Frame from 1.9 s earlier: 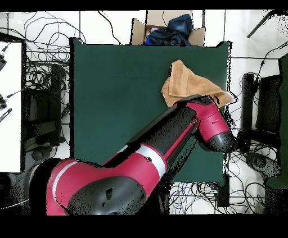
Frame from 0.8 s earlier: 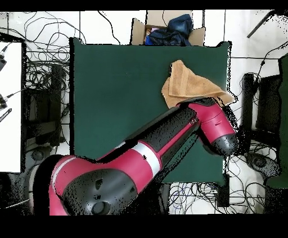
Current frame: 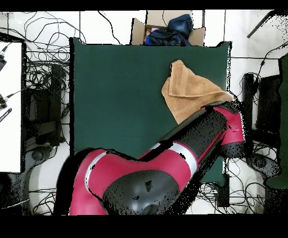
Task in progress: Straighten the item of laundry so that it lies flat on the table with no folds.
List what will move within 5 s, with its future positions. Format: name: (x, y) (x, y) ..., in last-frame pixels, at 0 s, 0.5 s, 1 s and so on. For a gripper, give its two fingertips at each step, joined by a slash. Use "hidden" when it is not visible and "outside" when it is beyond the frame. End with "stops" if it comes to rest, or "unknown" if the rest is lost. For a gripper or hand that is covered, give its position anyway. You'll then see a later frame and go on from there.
tan towel: (192, 94) (192, 94) (192, 94) (192, 94) (192, 94) (195, 97) (199, 101) stops
gripper: (208, 113)/(208, 113) (197, 108)/(197, 108) (188, 103)/(188, 103) (185, 101)/(185, 101) (179, 106)/(179, 106) (185, 109)/(185, 109) (191, 114)/(191, 114) (190, 117)/(190, 117) (186, 124)/(186, 124) (183, 130)/(183, 130) (183, 130)/(183, 130)

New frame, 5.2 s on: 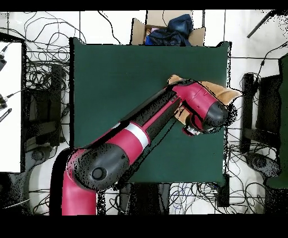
gripper: (187, 126)/(187, 126) (198, 119)/(198, 119) (199, 121)/(199, 121) (198, 122)/(198, 122) (198, 112)/(198, 112) (203, 110)/(203, 110) (198, 116)/(198, 116) (193, 120)/(193, 120) (193, 121)/(193, 121) (192, 123)/(192, 123) (194, 122)/(194, 122)

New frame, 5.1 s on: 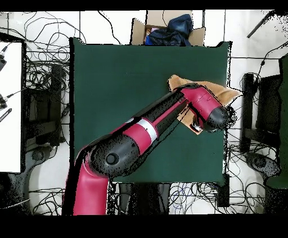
tan towel: (199, 102) (199, 102) (199, 103) (200, 105) (200, 108) (201, 111) (201, 116) (200, 120) stops
gripper: (194, 122)/(194, 122) (194, 122)/(194, 122) (194, 123)/(194, 123) (195, 126)/(195, 126) (196, 130)/(196, 130) (196, 132)/(196, 132) (196, 138)/(196, 138) (193, 147)/(193, 147) (192, 158)/(192, 158) (190, 158)/(190, 158) (191, 150)/(191, 150)

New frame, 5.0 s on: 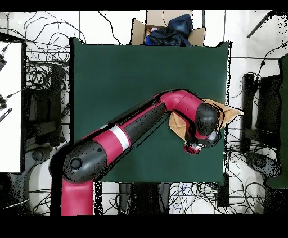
gripper: (191, 150)/(191, 150) (196, 145)/(196, 145) (200, 139)/(200, 139) (201, 132)/(201, 132) (199, 126)/(199, 126) (199, 124)/(199, 124) (198, 124)/(198, 124) (197, 121)/(197, 121) (194, 122)/(194, 122) (191, 125)/(191, 125) (191, 126)/(191, 126)

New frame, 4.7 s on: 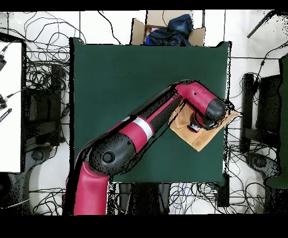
gripper: (191, 125)/(191, 125) (191, 128)/(191, 128) (191, 131)/(191, 131) (191, 131)/(191, 131) (191, 131)/(191, 131) (191, 132)/(191, 132) (190, 135)/(190, 135) (186, 142)/(186, 142) (186, 144)/(186, 144) (189, 133)/(189, 133) (199, 119)/(199, 119)

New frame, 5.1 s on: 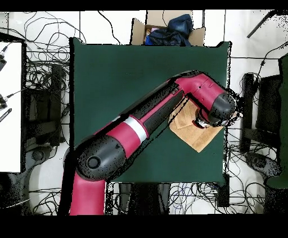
gripper: (199, 119)/(199, 119) (201, 117)/(201, 117) (202, 115)/(202, 115) (199, 108)/(199, 108) (196, 106)/(196, 106) (195, 102)/(195, 102) (191, 95)/(191, 95) (186, 96)/(186, 96) (180, 102)/(185, 99) (176, 111)/(183, 107) (175, 119)/(182, 115)

